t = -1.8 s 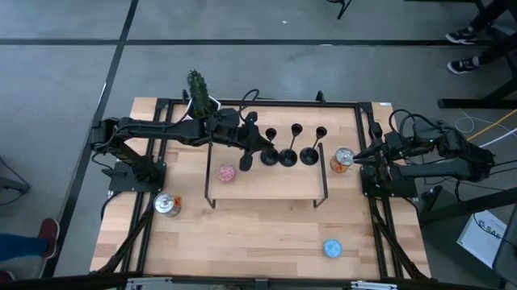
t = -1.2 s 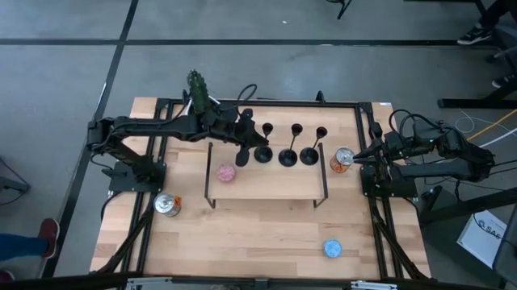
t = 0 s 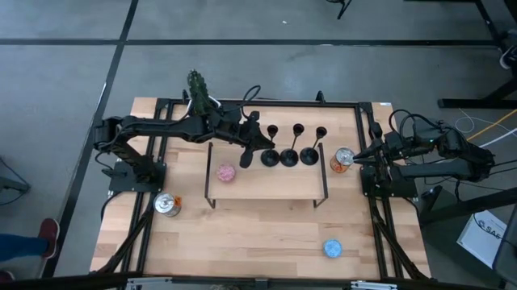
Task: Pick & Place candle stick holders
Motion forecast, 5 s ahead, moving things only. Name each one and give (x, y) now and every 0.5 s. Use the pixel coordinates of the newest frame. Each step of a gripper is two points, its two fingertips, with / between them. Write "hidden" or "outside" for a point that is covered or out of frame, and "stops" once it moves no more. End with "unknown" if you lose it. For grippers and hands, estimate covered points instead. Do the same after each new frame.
robot's left gripper: (274, 146)/(274, 146) (275, 145)/(275, 145) (275, 144)/(275, 147) (275, 141)/(274, 149) (263, 144)/(261, 154) (248, 149)/(246, 159) (239, 149)/(237, 155) (223, 152)/(223, 153) (217, 185)/(217, 185) (201, 210)/(201, 211) (206, 212)/(206, 212)

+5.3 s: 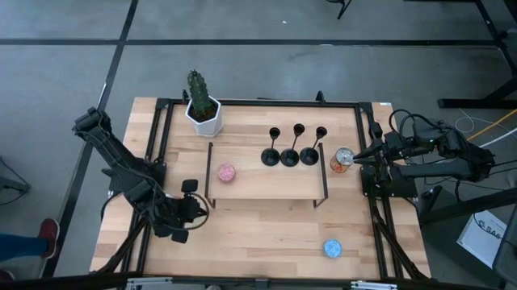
black candlestick holder: (271, 150) (271, 150) (274, 144) (277, 139) (277, 137) (277, 137) (277, 135) (279, 130) (281, 124) stops
black candlestick holder: (292, 149) (292, 149) (295, 145) (297, 142) (297, 141) (297, 140) (298, 139) (299, 134) (300, 129) stops
black candlestick holder: (313, 149) (313, 149) (314, 147) (316, 145) (317, 145) (317, 145) (317, 144) (318, 139) (320, 134) stops
wooden shelf with black legs: (267, 172) (267, 172) (268, 167) (269, 161) (269, 160) (270, 159) (270, 158) (271, 153) (273, 148) stops
pink candle tin: (226, 172) (226, 172) (228, 163) (229, 153) (230, 150) (230, 149) (231, 147) (232, 141) (234, 136) stops
robot's left gripper: (208, 213)/(208, 213) (209, 202)/(209, 202) (214, 190)/(214, 190) (214, 176)/(214, 176) (222, 172)/(222, 172) (239, 185)/(239, 185) (259, 195)/(259, 195) (264, 183)/(264, 183) (265, 171)/(265, 171) (268, 167)/(268, 167) (251, 176)/(251, 176)

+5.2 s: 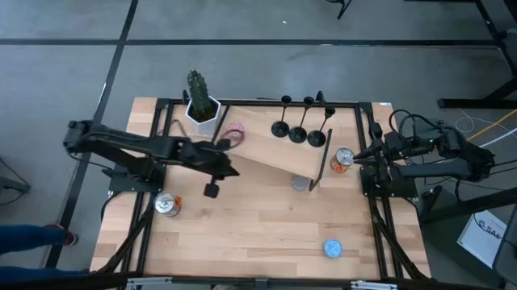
robot's left gripper: (239, 174)/(239, 174) (221, 157)/(221, 157) (217, 149)/(217, 149) (212, 147)/(212, 147) (213, 143)/(213, 143) (212, 143)/(212, 143) (204, 147)/(204, 147) (200, 147)/(200, 147) stops
robot's right gripper: (354, 162)/(353, 159) (354, 162)/(352, 159) (354, 162)/(352, 159) (353, 162)/(352, 159) (353, 162)/(352, 159) (354, 162)/(352, 159) (354, 159)/(353, 156) (355, 157)/(354, 154) (355, 158)/(353, 155) (358, 149)/(357, 145) (311, 175)/(310, 172)

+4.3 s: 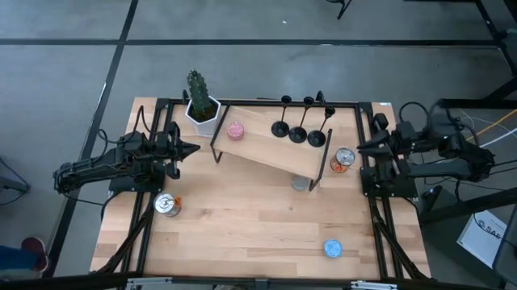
robot's right gripper: (358, 151)/(356, 148) (325, 158)/(324, 155) (301, 186)/(300, 183) (290, 204)/(289, 201) (280, 203)/(280, 200) (277, 213)/(277, 210) (288, 200)/(288, 197) (299, 195)/(299, 192) (313, 193)/(314, 191) (315, 187)/(316, 185) (317, 180)/(318, 178)

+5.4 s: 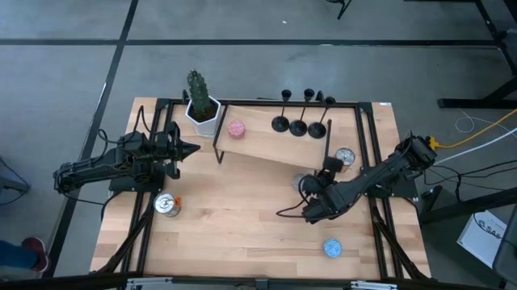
robot's right gripper: (318, 174)/(318, 172) (318, 167)/(319, 165) (315, 170)/(315, 168) (301, 188)/(302, 186) (297, 185)/(298, 183) (298, 184)/(298, 183) (290, 194)/(290, 192) (301, 183)/(302, 181) (304, 179)/(305, 177) (300, 181)/(301, 179) (285, 194)/(286, 192)

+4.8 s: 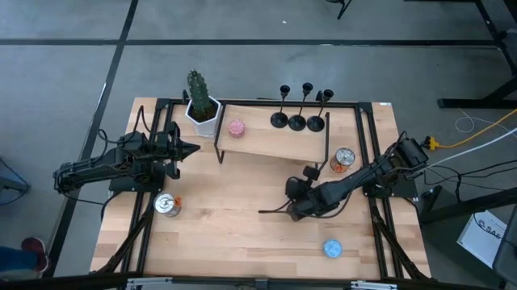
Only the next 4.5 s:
robot's right gripper: (292, 188)/(293, 186) (279, 204)/(280, 202) (278, 204)/(278, 202) (286, 201)/(288, 197) (281, 205)/(287, 192) (276, 213)/(282, 198) stops

